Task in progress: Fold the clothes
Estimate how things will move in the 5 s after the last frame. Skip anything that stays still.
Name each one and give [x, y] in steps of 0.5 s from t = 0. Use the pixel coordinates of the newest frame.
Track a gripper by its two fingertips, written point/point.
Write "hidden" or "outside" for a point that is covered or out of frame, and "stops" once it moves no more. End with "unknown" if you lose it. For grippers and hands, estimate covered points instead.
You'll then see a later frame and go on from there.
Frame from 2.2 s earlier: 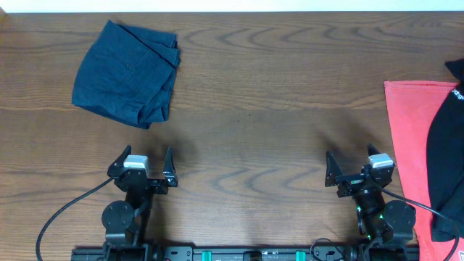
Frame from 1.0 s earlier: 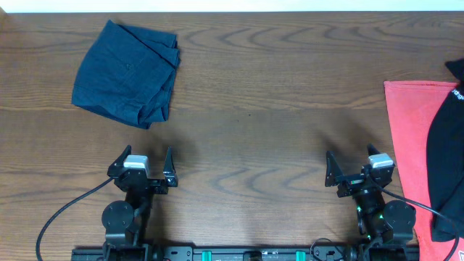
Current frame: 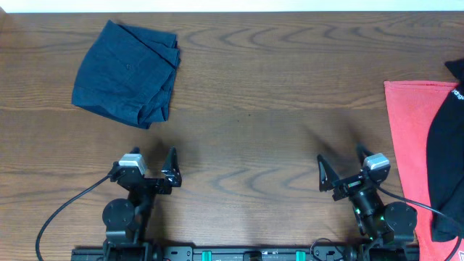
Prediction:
black polo shirt with white logo: [450, 157] [450, 157] [450, 157] [450, 157] [450, 157] [450, 157] [449, 154] [406, 123] [344, 112] [321, 116] [321, 116]
robot's left gripper: [138, 148]/[173, 148] [145, 148]/[180, 147] [151, 146]/[186, 143] [152, 146]/[187, 142] [152, 146]/[187, 141] [152, 146]/[187, 141] [152, 146]/[187, 141] [152, 146]/[187, 141] [147, 140]/[184, 137] stops
robot's right gripper: [320, 155]/[354, 145] [320, 137]/[352, 131] [321, 104]/[351, 110] [422, 53]/[457, 77] outside outside outside [377, 45]/[377, 45] [253, 98]/[260, 96] [276, 81]/[302, 79] [309, 75]/[332, 83]

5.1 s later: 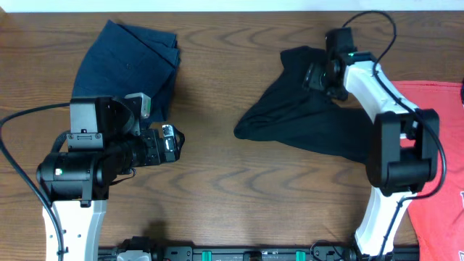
black polo shirt with white logo: [321, 116] [321, 115] [301, 120] [283, 136] stops
robot's left gripper: [146, 141]/[182, 139] [146, 143]/[183, 141] [147, 143]/[183, 141] [147, 145]/[183, 143] [147, 146]/[183, 144] [152, 149]/[188, 148] [160, 149]/[197, 152] [160, 149]/[196, 152] stops
robot's right gripper: [307, 85]/[331, 93] [315, 89]/[317, 90] [274, 91]/[275, 91] [236, 120]/[250, 113] [239, 106]/[239, 106] [234, 110]/[251, 106] [249, 108]/[259, 109] [218, 114]/[218, 114] [249, 112]/[261, 113] [245, 119]/[249, 119] [230, 103]/[230, 103]

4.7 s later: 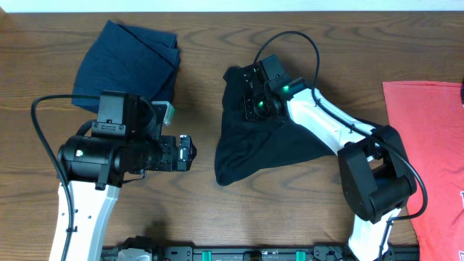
robot's left gripper: [158, 150]/[194, 153] [156, 151]/[193, 155] [155, 152]/[192, 155] [164, 144]/[200, 150] [164, 145]/[200, 150] [160, 153]/[197, 157] [158, 154]/[195, 159] [162, 146]/[198, 152] [191, 147]/[224, 157] [204, 162]/[235, 173] [212, 177]/[228, 181]
robot's right gripper: [243, 113]/[243, 113] [212, 116]/[212, 116] [227, 112]/[242, 108] [228, 109]/[242, 109] [222, 89]/[222, 89] [237, 111]/[247, 111] [182, 116]/[182, 116] [244, 97]/[256, 97] [293, 115]/[309, 119] [294, 130]/[307, 133] [309, 126]/[324, 131]

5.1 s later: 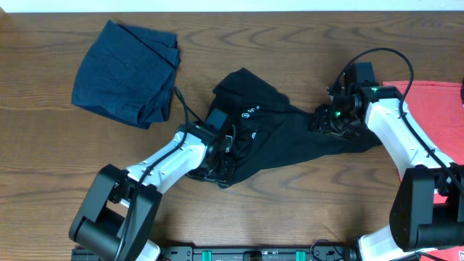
black polo shirt with white logo: [275, 131] [274, 131] [267, 127] [255, 132] [243, 150] [242, 152] [242, 152] [251, 155] [266, 160] [265, 166] [255, 176]
robot's left gripper: [210, 178]/[228, 182] [212, 166]/[217, 168] [200, 144]/[201, 144] [179, 132]/[180, 132] [166, 176]/[167, 176] [168, 178]/[169, 178] [168, 179]/[169, 179] [167, 181]/[168, 181] [168, 184]/[169, 184] [171, 184]/[172, 184] [167, 204]/[184, 201]
robot's right gripper: [309, 127]/[325, 132] [316, 135]/[332, 141] [328, 146]/[343, 154] [332, 145]/[332, 145] [339, 127]/[354, 137] [272, 130]/[285, 129] [245, 130]/[254, 126] [291, 88]/[291, 88] [350, 102]/[350, 102] [357, 112]/[357, 112] [366, 116]/[372, 120]

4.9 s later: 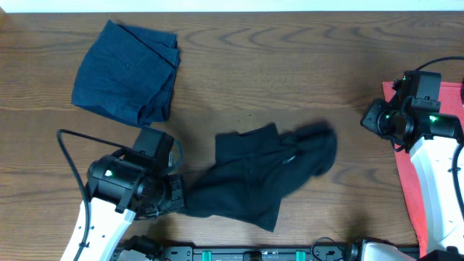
black polo shirt with white logo: [256, 175] [252, 182] [252, 182] [252, 182] [254, 180] [256, 178] [257, 178] [257, 177] [250, 165] [255, 137] [304, 143]
robot's left gripper: [171, 203]/[178, 202] [168, 178]/[196, 175] [192, 155]/[217, 156] [202, 150]/[225, 153] [218, 147]/[230, 149] [214, 145]/[235, 150] [221, 147]/[234, 150] [230, 148]/[231, 149] [216, 127]/[216, 127] [202, 100]/[203, 101] [116, 121]/[118, 122]
robot's right gripper: [367, 117]/[370, 119] [323, 103]/[332, 105] [280, 125]/[290, 123] [264, 136]/[272, 133] [264, 135]/[264, 135] [269, 119]/[269, 119] [277, 128]/[277, 128] [281, 128]/[281, 128] [281, 119]/[281, 119] [308, 97]/[308, 97] [365, 93]/[365, 93]

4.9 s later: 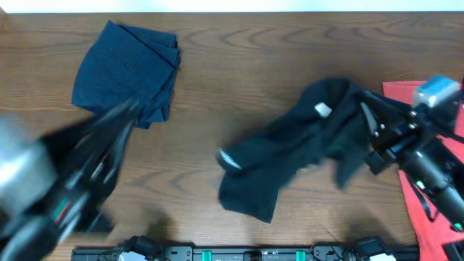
black polo shirt with white logo: [299, 144] [324, 142] [308, 110] [305, 115] [304, 109] [304, 103] [304, 102] [288, 120] [267, 141] [262, 149] [260, 154]
robot's left gripper: [132, 99]/[133, 100] [202, 90]/[213, 98] [239, 100]/[252, 115] [254, 108]/[267, 128] [273, 142]/[285, 166] [277, 130]/[291, 148] [288, 146]/[288, 146] [265, 128]/[266, 129] [263, 106]/[264, 107] [215, 100]/[218, 101] [217, 130]/[235, 138]
robot's right gripper: [361, 93]/[361, 93] [339, 71]/[339, 71] [345, 46]/[345, 46] [332, 59]/[332, 59] [330, 32]/[330, 32] [333, 30]/[333, 30] [335, 28]/[335, 28] [320, 53]/[321, 53] [256, 76]/[269, 69] [269, 94]/[289, 88] [278, 113]/[298, 108]

